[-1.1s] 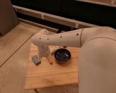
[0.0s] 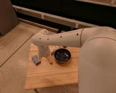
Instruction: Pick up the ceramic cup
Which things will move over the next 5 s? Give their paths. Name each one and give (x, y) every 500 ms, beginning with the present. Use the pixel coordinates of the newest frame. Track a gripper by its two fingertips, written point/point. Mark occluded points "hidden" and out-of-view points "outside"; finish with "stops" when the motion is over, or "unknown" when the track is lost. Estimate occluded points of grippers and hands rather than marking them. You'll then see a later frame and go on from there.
robot's right gripper: (40, 61)/(52, 60) (40, 61)/(52, 60) (40, 61)/(52, 60) (39, 58)/(50, 56) (39, 57)/(50, 54) (38, 57)/(49, 51) (37, 56)/(48, 51) (38, 50)/(49, 44) (41, 42)/(51, 37) (44, 43)/(54, 38) (46, 45)/(56, 41)

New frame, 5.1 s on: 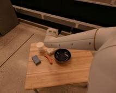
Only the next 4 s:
white ceramic cup: (41, 47) (41, 47) (41, 47) (41, 47) (41, 47) (41, 47) (41, 47) (40, 44) (39, 41)
robot's right gripper: (45, 45)/(55, 41) (41, 41)/(50, 38) (42, 43)/(50, 40) (42, 43)/(50, 41) (38, 45)/(47, 42) (40, 44)/(48, 42) (39, 45)/(46, 42) (42, 46)/(45, 45) (41, 40)/(42, 39)

